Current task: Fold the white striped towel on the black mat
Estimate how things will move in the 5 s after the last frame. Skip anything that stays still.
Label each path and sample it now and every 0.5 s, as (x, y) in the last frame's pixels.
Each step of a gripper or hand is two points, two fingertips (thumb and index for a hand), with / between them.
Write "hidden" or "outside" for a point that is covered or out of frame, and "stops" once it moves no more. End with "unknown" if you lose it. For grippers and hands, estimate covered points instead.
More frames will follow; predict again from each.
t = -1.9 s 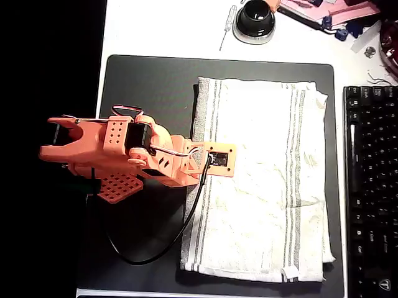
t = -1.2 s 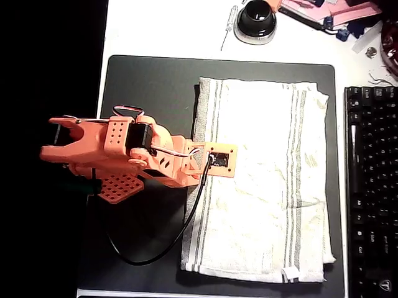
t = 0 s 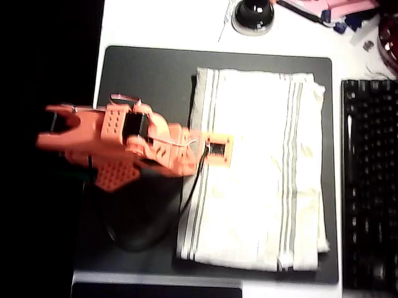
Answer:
orange robot gripper: (187, 162)/(188, 157) (188, 159)/(189, 154) (189, 156)/(190, 151) (190, 155)/(190, 150) (190, 155)/(190, 150) (190, 153)/(190, 148) (200, 125)/(199, 117) (235, 86)/(235, 72) (256, 72)/(260, 47) (258, 77)/(267, 53) (262, 79)/(267, 68)
human hand: outside outside outside outside outside outside outside (17, 258)/(44, 243) (35, 241)/(64, 226) (58, 236)/(87, 220) (68, 242)/(100, 230)

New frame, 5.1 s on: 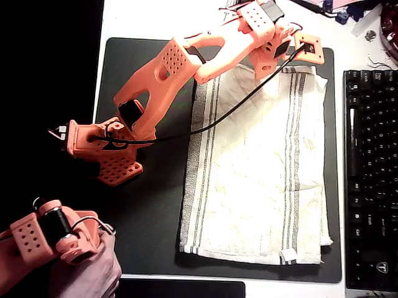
white striped towel: (257, 163) (259, 153) (261, 159) (258, 192) (256, 191) (256, 191) (256, 191) (256, 191) (256, 191) (253, 194) (252, 198)
orange robot gripper: (263, 79)/(266, 71) (272, 58)/(272, 52) (285, 85)/(285, 79) (275, 174)/(277, 168) (259, 216)/(261, 210) (213, 209)/(221, 197) (205, 235)/(215, 218) (202, 237)/(210, 221) (201, 233)/(206, 226) (201, 233)/(205, 227) (207, 233)/(210, 227)
human hand: (70, 244)/(101, 232) (32, 237)/(62, 219) outside outside outside outside outside outside outside outside outside

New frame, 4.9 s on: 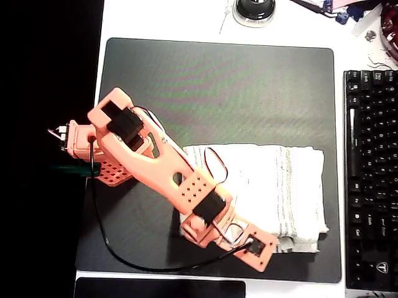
white striped towel: (252, 198) (252, 198) (252, 199) (249, 202) (249, 202) (249, 202) (249, 202) (249, 202) (249, 203) (249, 203) (242, 205)
orange robot gripper: (206, 233)/(210, 227) (207, 232)/(211, 225) (203, 235)/(208, 227) (187, 235)/(197, 222) (189, 237)/(201, 220) (251, 227)/(263, 208) (237, 172)/(242, 156) (193, 159)/(197, 147) (171, 204)/(184, 195) (177, 213)/(185, 207) (176, 212)/(182, 208)

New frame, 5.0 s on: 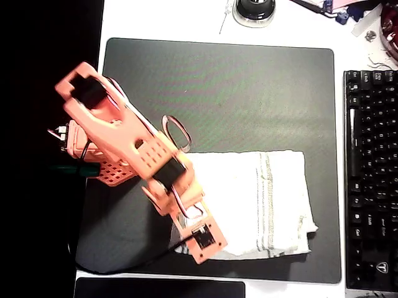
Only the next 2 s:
white striped towel: (242, 205) (244, 207) (255, 207) (267, 207) (274, 207)
orange robot gripper: (176, 212)/(182, 208) (206, 204)/(211, 200) (238, 206)/(253, 196) (270, 208)/(294, 192) (290, 209)/(319, 189)

